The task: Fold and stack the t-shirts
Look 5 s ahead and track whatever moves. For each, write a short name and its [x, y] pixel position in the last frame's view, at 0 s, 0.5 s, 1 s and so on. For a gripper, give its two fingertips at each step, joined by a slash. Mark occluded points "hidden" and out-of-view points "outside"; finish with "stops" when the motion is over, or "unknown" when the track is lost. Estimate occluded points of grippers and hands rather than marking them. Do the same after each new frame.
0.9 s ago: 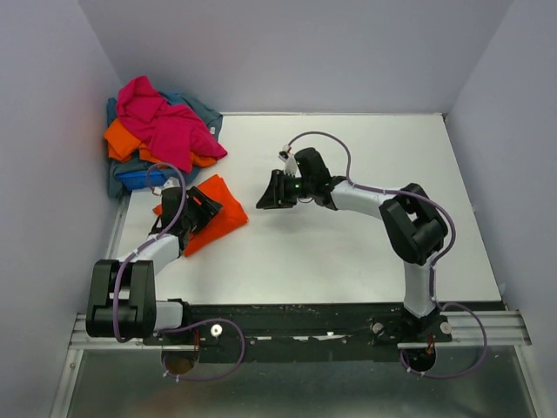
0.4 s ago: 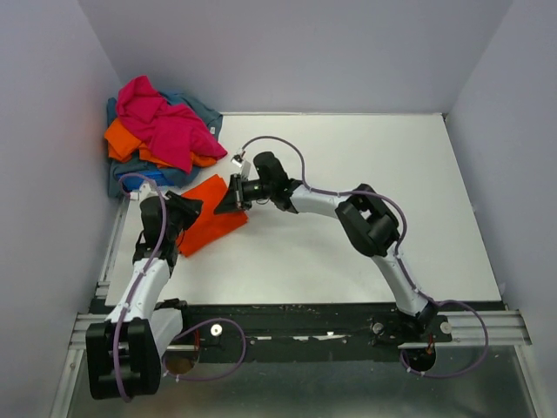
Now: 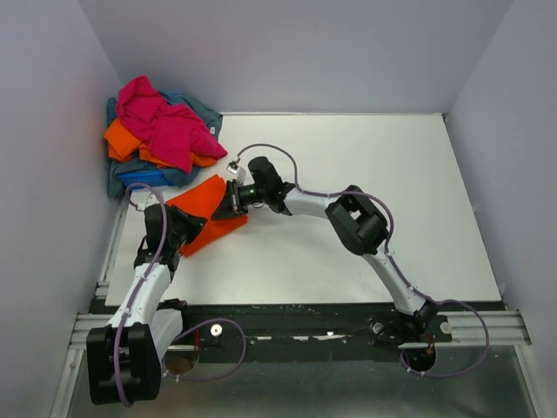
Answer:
folded orange t-shirt: [203, 215] [203, 215] [208, 217] [209, 217] [209, 217] [209, 217] [209, 219] [195, 223] [179, 228] [168, 231] [168, 231]
robot's left gripper: [205, 218]/[205, 218] [203, 233]/[203, 233] [196, 228]/[196, 228] [198, 211]/[198, 211] [240, 178]/[240, 178] [248, 189]/[248, 189] [246, 203]/[246, 203] [224, 224]/[224, 224] [202, 239]/[202, 239] [215, 227]/[215, 227] [240, 211]/[262, 209]
robot's right gripper: [211, 221]/[211, 221] [208, 226]/[208, 226] [219, 227]/[219, 227] [245, 202]/[245, 202] [298, 200]/[298, 200] [314, 205]/[314, 205] [318, 203]/[318, 203] [318, 204]/[318, 204] [318, 204]/[318, 204] [319, 203]/[319, 203] [341, 198]/[367, 202]

